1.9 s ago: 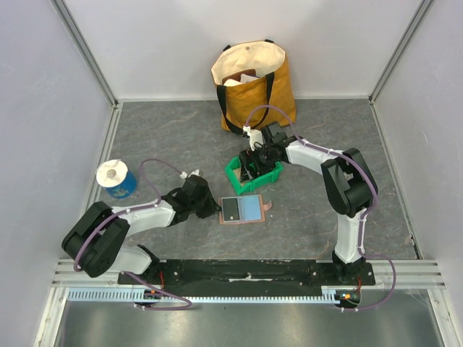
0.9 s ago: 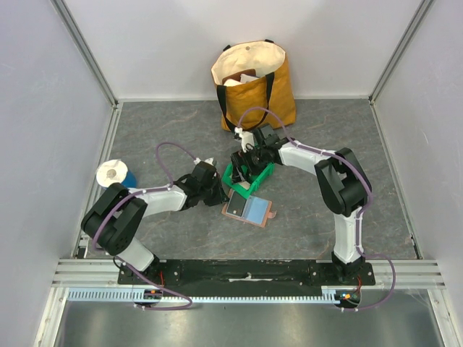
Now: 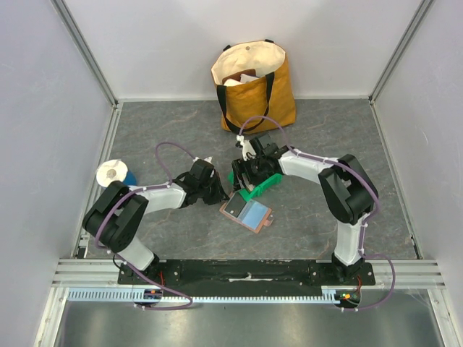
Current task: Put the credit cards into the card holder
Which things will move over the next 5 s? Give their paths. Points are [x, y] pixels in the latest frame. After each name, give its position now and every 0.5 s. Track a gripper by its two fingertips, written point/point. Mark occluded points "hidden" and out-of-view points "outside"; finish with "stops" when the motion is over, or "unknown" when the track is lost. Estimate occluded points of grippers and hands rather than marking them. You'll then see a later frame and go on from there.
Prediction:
brown card holder with clear sleeves: [246, 213] [246, 220] [246, 227] [246, 231] [246, 231] [246, 231] [246, 231] [246, 231] [246, 232] [245, 233] [239, 239]
green plastic bin: [255, 179] [255, 183] [256, 186] [256, 189] [255, 190] [253, 191] [252, 190] [249, 190] [247, 189] stops
black credit card: hidden hidden hidden hidden hidden hidden [239, 194] [243, 193] [246, 191] [247, 190] [252, 185]
robot's left gripper: [228, 199]/[228, 199] [223, 209]/[223, 209] [225, 220]/[225, 220] [225, 222]/[225, 222] [226, 222]/[226, 222] [226, 222]/[226, 222] [226, 222]/[226, 222] [226, 222]/[226, 222] [225, 222]/[225, 222] [224, 224]/[224, 224] [219, 232]/[219, 232]
robot's right gripper: [234, 191]/[247, 186] [233, 196]/[244, 193] [230, 197]/[245, 194] [228, 195]/[244, 191] [231, 196]/[244, 194] [234, 195]/[241, 193] [236, 194]/[238, 194] [239, 191]/[239, 191] [248, 185]/[248, 185] [248, 187]/[248, 187] [248, 175]/[248, 175]

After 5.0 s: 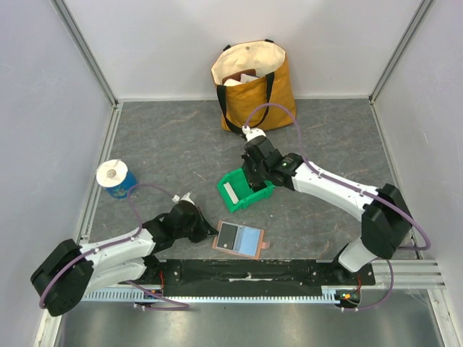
black credit card: [252, 185] [256, 202] [261, 228] [261, 229] [250, 229] [239, 229] [232, 230] [243, 232] [249, 233] stops
robot's right gripper: [249, 175]/[249, 175] [261, 204]/[261, 204] [262, 228]/[262, 228] [263, 231]/[263, 231] [256, 233]/[256, 233] [240, 234]/[240, 234] [231, 230]/[231, 230] [250, 240]/[250, 240] [250, 233]/[250, 233] stops

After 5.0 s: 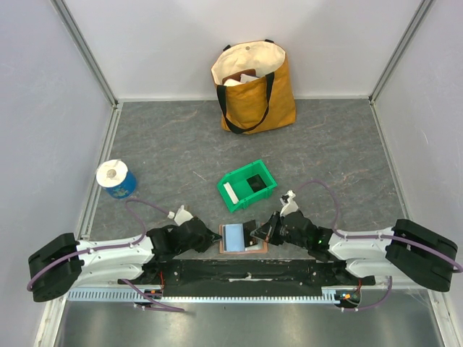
black credit card: [250, 233] [248, 234] [246, 236] [243, 236] [240, 237] [237, 237] [234, 238] [232, 239] [230, 239] [231, 237] [232, 236]
robot's right gripper: [251, 234]/[251, 234] [248, 236]/[248, 236] [247, 238]/[247, 238] [242, 238]/[242, 238] [239, 231]/[249, 234] [233, 236]/[243, 236] [240, 237]/[240, 237] [237, 238]/[237, 238] [234, 237]/[236, 237] [235, 218]/[249, 216] [230, 188]/[246, 184]

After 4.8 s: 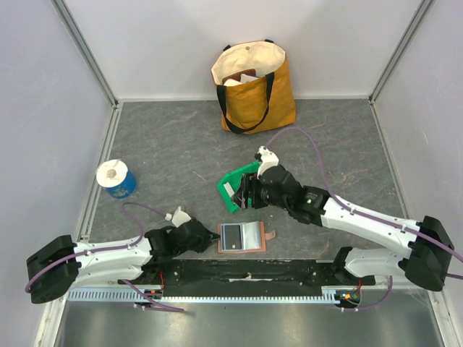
green plastic bin: [247, 186] [246, 187] [246, 188] [245, 189] [244, 190] [243, 191] [243, 191] [243, 191] [242, 191] stops
robot's right gripper: [232, 198]/[248, 194] [228, 189]/[243, 185] [222, 191]/[238, 186] [222, 196]/[233, 192] [224, 195]/[231, 193] [226, 193]/[229, 192] [227, 190]/[230, 189] [222, 194]/[234, 191] [224, 195]/[229, 193] [226, 193]/[228, 193] [230, 191]/[231, 191]

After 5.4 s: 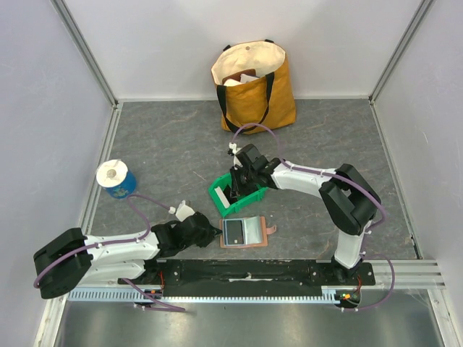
brown card holder with clear sleeves: [244, 232] [244, 232] [242, 236] hidden hidden hidden [237, 242] stops
black credit card: [234, 232] [234, 232] [232, 235] hidden hidden hidden hidden hidden [229, 240] stops
black credit card: [231, 194] [236, 190] [233, 205] hidden hidden hidden hidden hidden hidden [252, 239] [243, 237]
robot's right gripper: [232, 196]/[232, 196] [236, 189]/[236, 189] [236, 202]/[236, 202] [224, 229]/[224, 229] [224, 231]/[224, 231] [222, 230]/[222, 230] [225, 233]/[225, 233] [238, 234]/[238, 234] [254, 230]/[254, 230] [260, 236]/[260, 236] [246, 237]/[246, 237]

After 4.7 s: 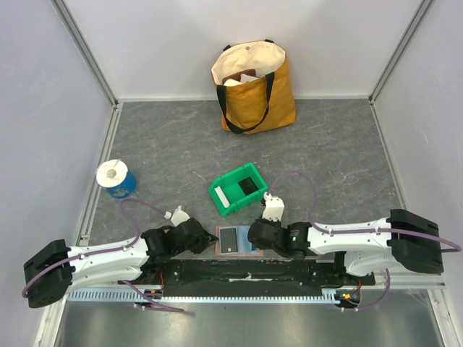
black credit card: [252, 239] [238, 235] [230, 228] [242, 230] [260, 234] [251, 234] [239, 234] [239, 234] [248, 236] stops
robot's right gripper: [255, 237]/[255, 237] [240, 234]/[240, 234] [225, 231]/[225, 231] [257, 234]/[257, 234] [262, 234]/[262, 234] [259, 235]/[259, 235] [245, 232]/[245, 232] [240, 234]/[240, 234] [248, 237]/[248, 237] stops

